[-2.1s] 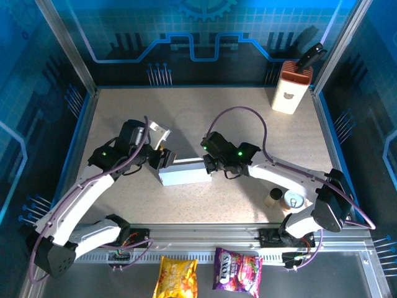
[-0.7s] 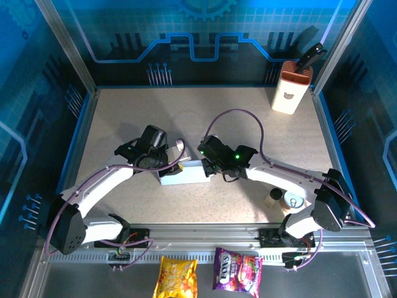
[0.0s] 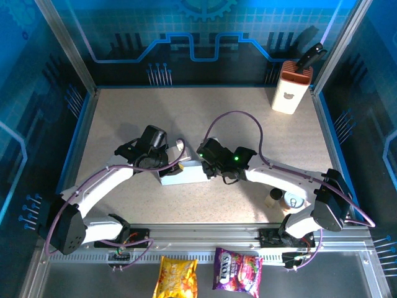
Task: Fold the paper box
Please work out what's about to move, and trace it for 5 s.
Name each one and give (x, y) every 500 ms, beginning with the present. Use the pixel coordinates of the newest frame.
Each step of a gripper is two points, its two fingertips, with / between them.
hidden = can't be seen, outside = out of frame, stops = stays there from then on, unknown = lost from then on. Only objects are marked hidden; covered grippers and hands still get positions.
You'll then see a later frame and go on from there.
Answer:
light blue paper box: (184, 172) (185, 172) (185, 173) (185, 173) (185, 172) (188, 170) (189, 167) stops
robot's left gripper: (180, 161)/(182, 168) (182, 161)/(183, 168) (182, 162)/(183, 168) (182, 162)/(183, 169) (182, 162)/(184, 170) (173, 154)/(180, 166) (157, 156)/(165, 163) (162, 157)/(166, 160) stops
robot's right gripper: (209, 166)/(212, 165) (204, 167)/(211, 158) (208, 171)/(207, 155) (204, 171)/(202, 160) (203, 168)/(202, 161) (206, 164)/(205, 158) stops

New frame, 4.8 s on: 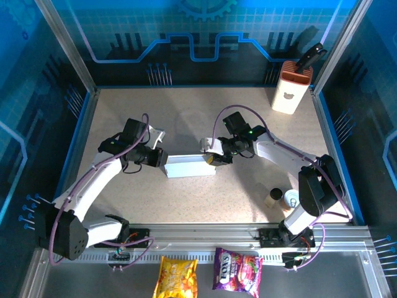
robot's left gripper: (163, 158)/(167, 159) (164, 158)/(165, 158) (164, 158)/(165, 158) (160, 159)/(166, 159) (160, 150)/(167, 149) (163, 154)/(166, 153) (163, 156)/(166, 156) (164, 155)/(166, 155) (164, 155)/(166, 155) (164, 155)/(166, 155) (161, 157)/(165, 157)
robot's right gripper: (208, 162)/(208, 157) (208, 162)/(208, 157) (209, 161)/(208, 156) (209, 161)/(208, 156) (209, 161)/(208, 156) (209, 161)/(208, 156) (208, 161)/(208, 156) (209, 164)/(208, 153) (207, 150)/(208, 148) (214, 153)/(214, 153) (214, 156)/(214, 156)

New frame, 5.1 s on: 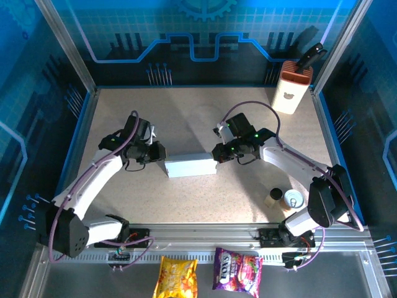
light blue paper box: (191, 165) (191, 165) (192, 165) (192, 164) (192, 164) (192, 164) (192, 159) (193, 145) (194, 152) (194, 160) (191, 160)
robot's left gripper: (161, 156)/(164, 155) (168, 160)/(168, 160) (169, 161)/(169, 161) (169, 161)/(169, 161) (161, 154)/(170, 152) (164, 160)/(175, 156) (166, 157)/(178, 152) (170, 139)/(183, 135) (170, 151)/(185, 148) (166, 167)/(180, 164) (168, 167)/(177, 165)
robot's right gripper: (214, 157)/(214, 157) (214, 157)/(214, 157) (213, 149)/(214, 149) (216, 156)/(216, 156) (215, 150)/(224, 150) (211, 153)/(220, 155) (209, 151)/(219, 153) (207, 128)/(218, 130) (207, 147)/(220, 147) (209, 162)/(221, 163) (211, 162)/(217, 162)

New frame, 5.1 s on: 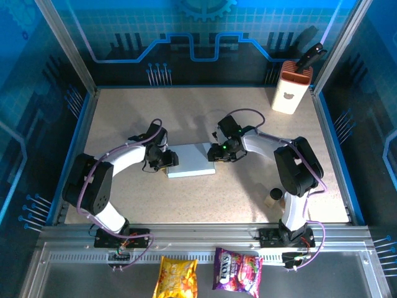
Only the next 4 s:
light blue paper box: (190, 160) (162, 143) (137, 130) (130, 127) stops
robot's left gripper: (167, 166)/(176, 164) (139, 145)/(148, 141) (113, 136)/(120, 130) (106, 131)/(115, 123) (105, 130)/(121, 117) (130, 145)/(149, 139) (132, 142)/(152, 143) (133, 139)/(153, 140) (132, 139)/(152, 140)
robot's right gripper: (210, 160)/(215, 161) (179, 145)/(184, 145) (150, 129)/(155, 129) (142, 133)/(151, 133) (158, 141)/(175, 138) (216, 129)/(235, 125) (257, 140)/(277, 138) (255, 142)/(276, 139) (255, 138)/(276, 135)

